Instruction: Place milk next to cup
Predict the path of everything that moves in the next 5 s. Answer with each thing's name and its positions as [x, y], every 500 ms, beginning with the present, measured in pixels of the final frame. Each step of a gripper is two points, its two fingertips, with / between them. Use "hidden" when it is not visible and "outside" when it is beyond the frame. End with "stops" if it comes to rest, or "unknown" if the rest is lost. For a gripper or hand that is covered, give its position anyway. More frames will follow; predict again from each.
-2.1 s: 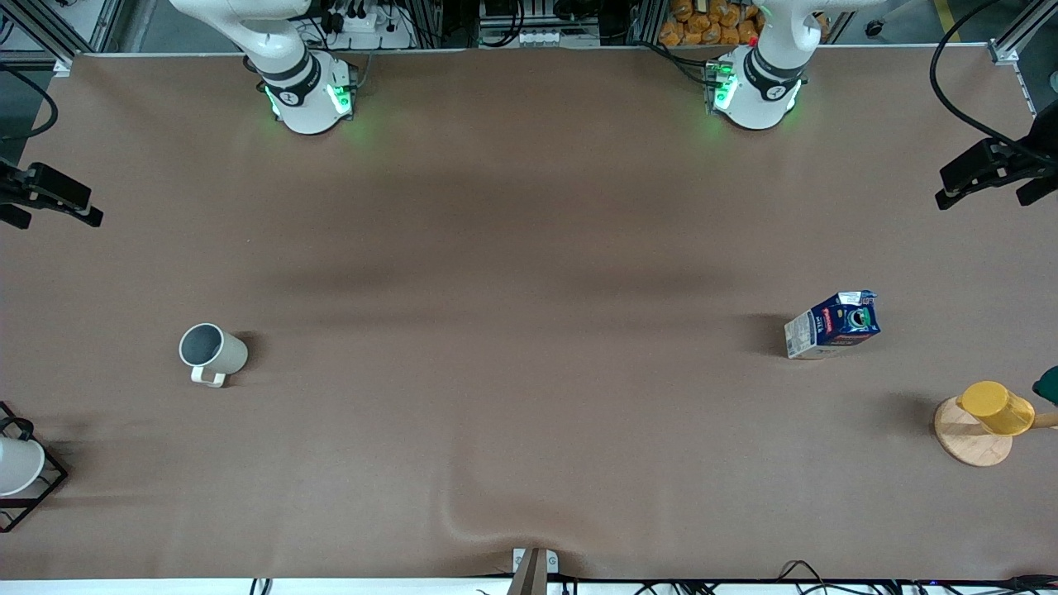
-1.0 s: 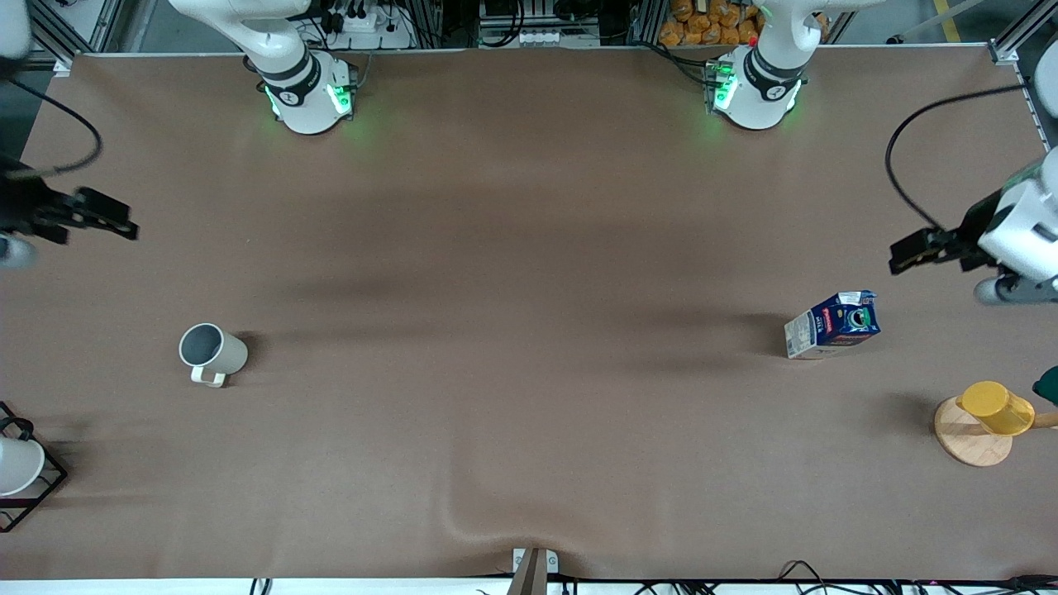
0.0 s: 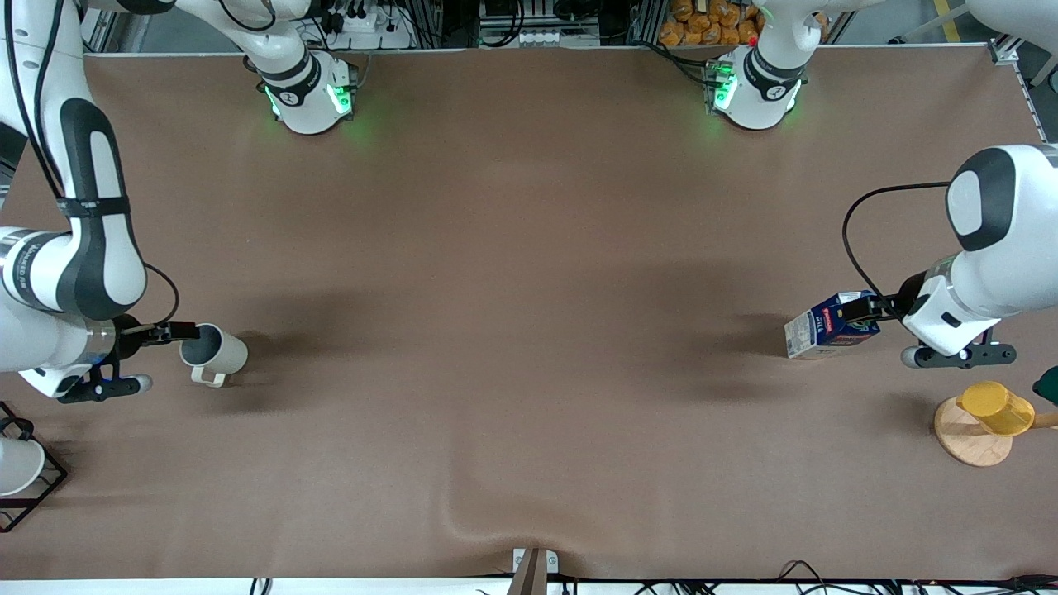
light grey mug: [213, 352] [213, 352] [213, 352] [215, 350] [221, 357] [276, 370] [360, 362] [446, 339] [522, 320] [539, 317] [539, 317]
robot's left gripper: [848, 319]/[903, 315] [840, 324]/[892, 320] [835, 321]/[886, 317] [830, 320]/[880, 316] [830, 320]/[874, 317] [831, 320]/[871, 317] [833, 320]/[867, 317] [834, 320]/[867, 318] [834, 322]/[869, 320] [828, 322]/[863, 321] [827, 319]/[860, 318]
robot's right gripper: [150, 342]/[197, 334] [158, 348]/[201, 340] [170, 353]/[212, 345] [190, 350]/[205, 347] [198, 353]/[200, 353] [241, 382]/[243, 381] [365, 363]/[367, 362] [462, 327]/[465, 327] [504, 317]/[506, 317] [518, 312]/[530, 312] [479, 311]/[524, 315]

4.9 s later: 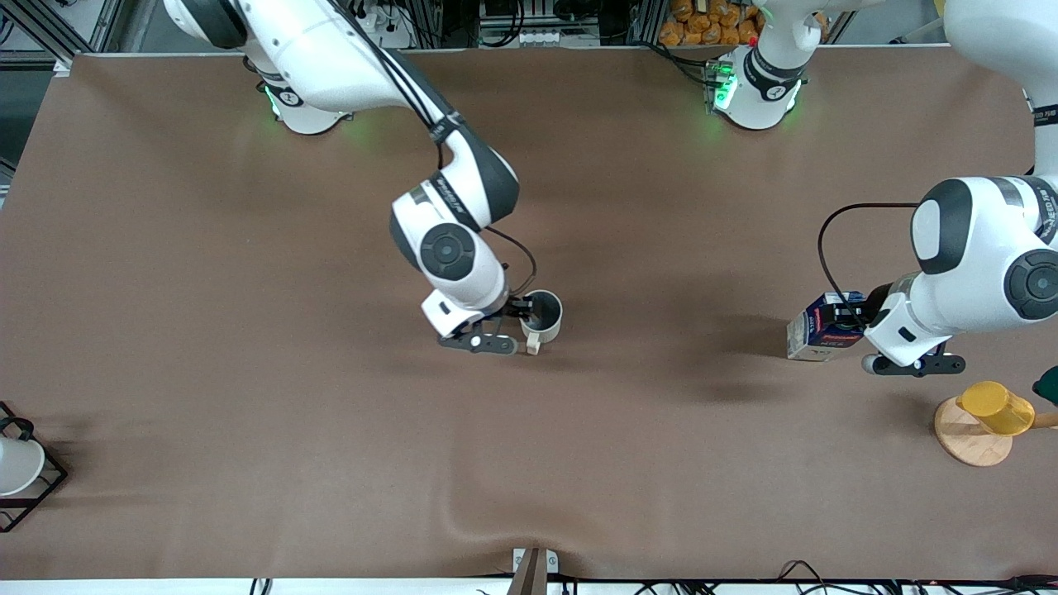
blue and white milk carton: [828, 326] [828, 326] [828, 326] [828, 326] [820, 315] [767, 292] [685, 266] [617, 247] [566, 250] [543, 254] [542, 258]
robot's left gripper: [827, 319]/[860, 318] [828, 318]/[859, 317] [830, 318]/[857, 317] [832, 318]/[854, 317] [824, 308]/[847, 308] [767, 284]/[790, 284] [676, 250]/[700, 249] [610, 226]/[633, 227] [562, 233]/[584, 232] [531, 240]/[552, 237] [531, 245]/[553, 242]
robot's right gripper: [487, 312]/[528, 316] [387, 324]/[439, 328] [241, 333]/[296, 330] [116, 283]/[179, 279] [28, 248]/[97, 241] [12, 224]/[84, 217] [26, 216]/[95, 208] [34, 210]/[103, 202] [25, 207]/[96, 200] stops

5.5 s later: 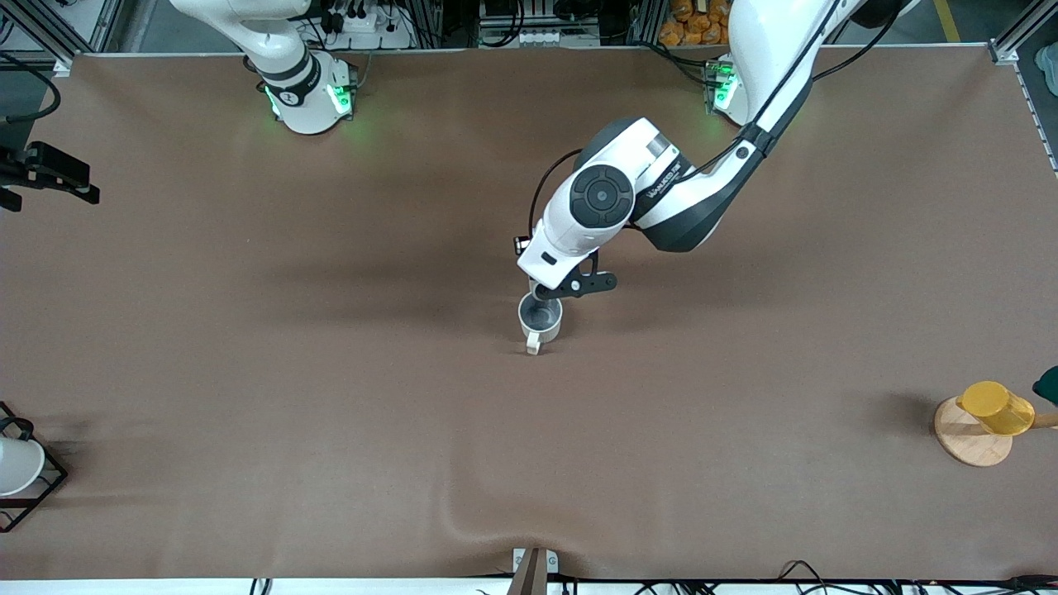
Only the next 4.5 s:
robot's left gripper: [537, 252]/[558, 249] [536, 255]/[557, 251] [532, 257]/[557, 253] [515, 258]/[564, 251] [567, 267]/[622, 258] [739, 281]/[798, 270] [837, 259]/[902, 251] [858, 238]/[925, 229] [856, 215]/[924, 206] [883, 199]/[953, 194]

